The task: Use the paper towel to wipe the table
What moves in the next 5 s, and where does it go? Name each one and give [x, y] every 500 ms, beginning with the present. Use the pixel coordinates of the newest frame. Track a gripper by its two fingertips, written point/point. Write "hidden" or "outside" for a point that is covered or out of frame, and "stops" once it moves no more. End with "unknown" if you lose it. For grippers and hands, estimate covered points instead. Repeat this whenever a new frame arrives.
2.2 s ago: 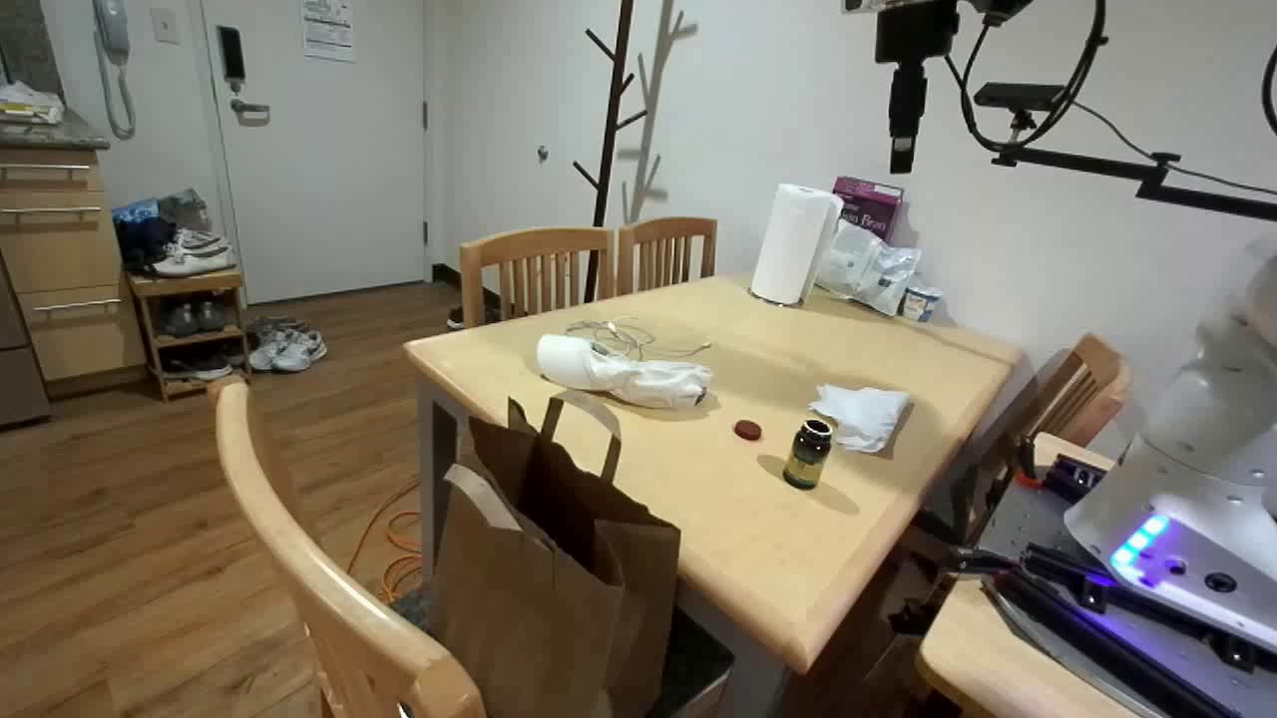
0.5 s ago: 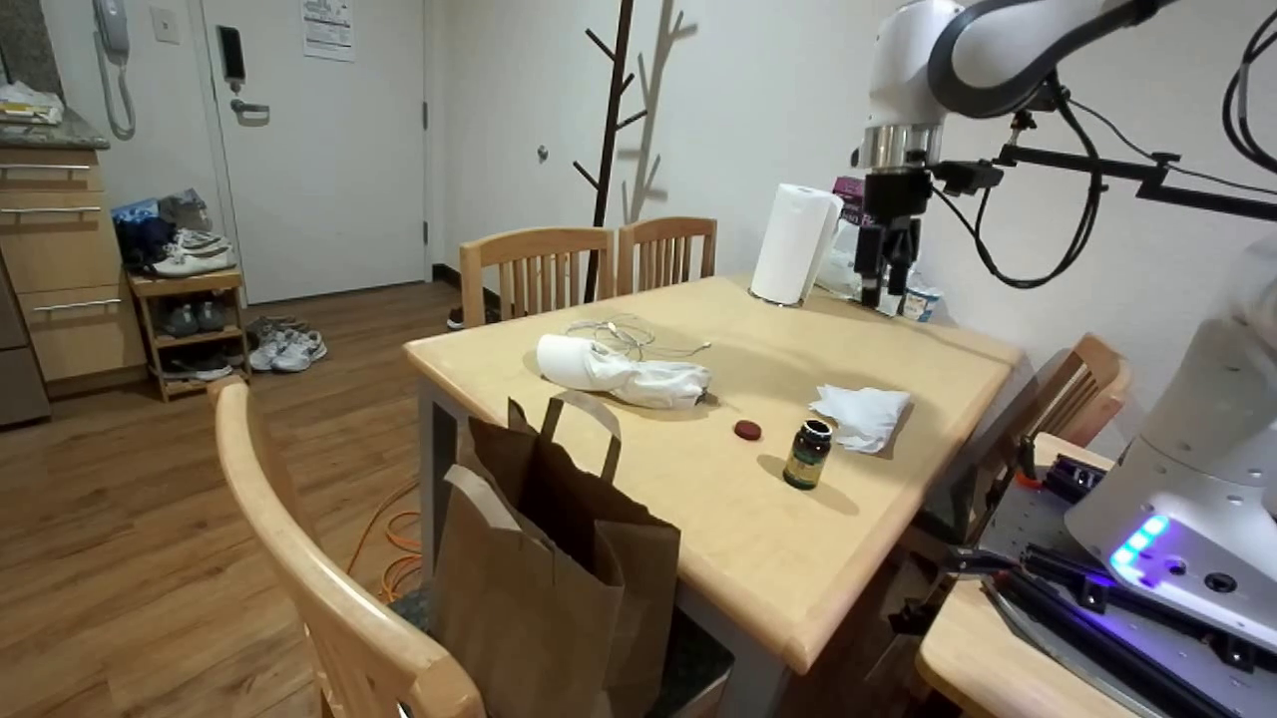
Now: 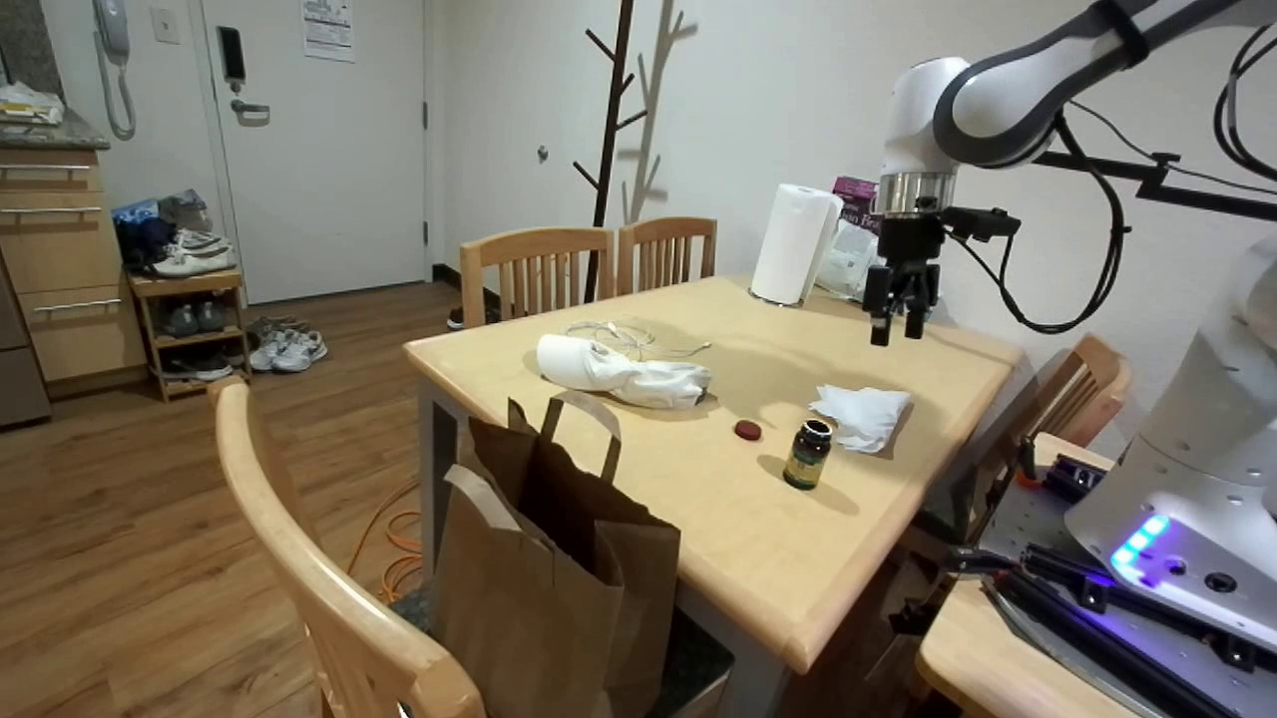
white paper towel sheet: [860, 417] [860, 417] [860, 417] [860, 417] [860, 417] [860, 417] [865, 422] [868, 413] [853, 387] [822, 372] [792, 347]
gripper: [913, 338]/[881, 345] [915, 356]/[869, 355] [920, 378]/[867, 371] [925, 378]/[864, 372] [927, 415]/[866, 405] [919, 444]/[862, 431] [906, 455]/[870, 447] [896, 437]/[889, 435] [885, 395]/[880, 394] [853, 374]/[849, 373] [817, 333]/[813, 333]

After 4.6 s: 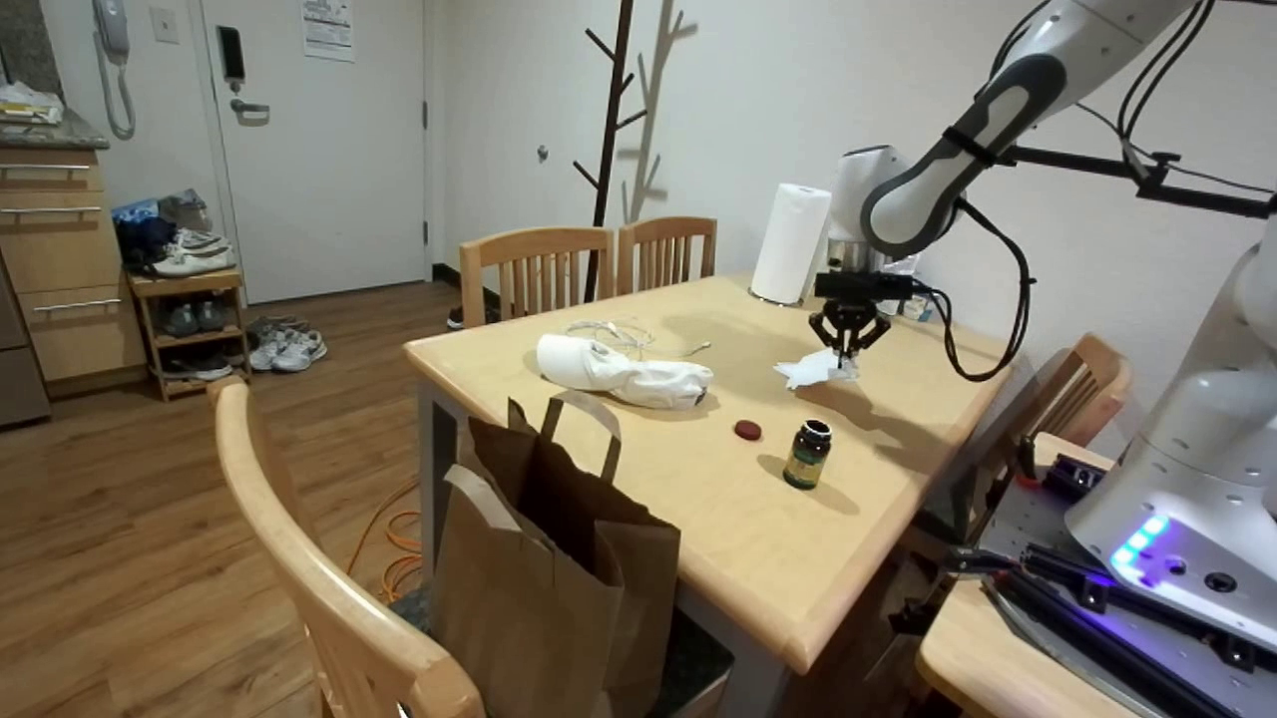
white paper towel sheet: [816, 369] [787, 343] [768, 345] [824, 384] [866, 403] [857, 394] [811, 365] [760, 340] [738, 346] [770, 368] [806, 373]
gripper: [847, 369]/[842, 369] [809, 326]/[804, 326] [798, 326]/[794, 327] [868, 389]/[864, 391] [913, 417]/[910, 418] [910, 410]/[906, 411] [842, 357]/[838, 358] [787, 310]/[783, 312] [762, 317]/[759, 319] [824, 353]/[822, 355] [852, 364]/[849, 366]

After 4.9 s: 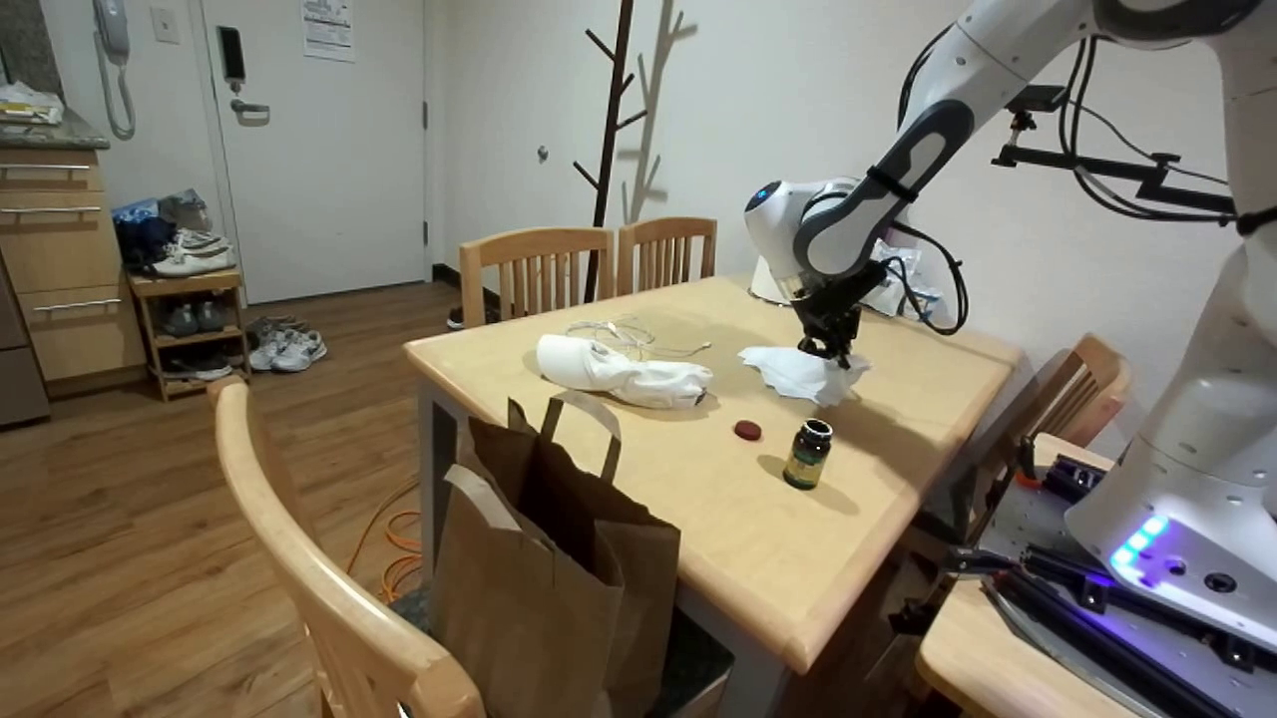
white paper towel sheet: [802, 373] [834, 375] [843, 373] [845, 372] [836, 375] [827, 377] [837, 376] [873, 380] [891, 387] stops
gripper: [849, 363]/[846, 365] [877, 377]/[874, 379] [918, 381]/[915, 383] [858, 372]/[855, 374] [806, 356]/[803, 358] [826, 361]/[824, 364] [882, 361]/[880, 363] [917, 355]/[913, 358] [915, 356]/[894, 373] [867, 337]/[825, 360] [851, 318]/[814, 336]

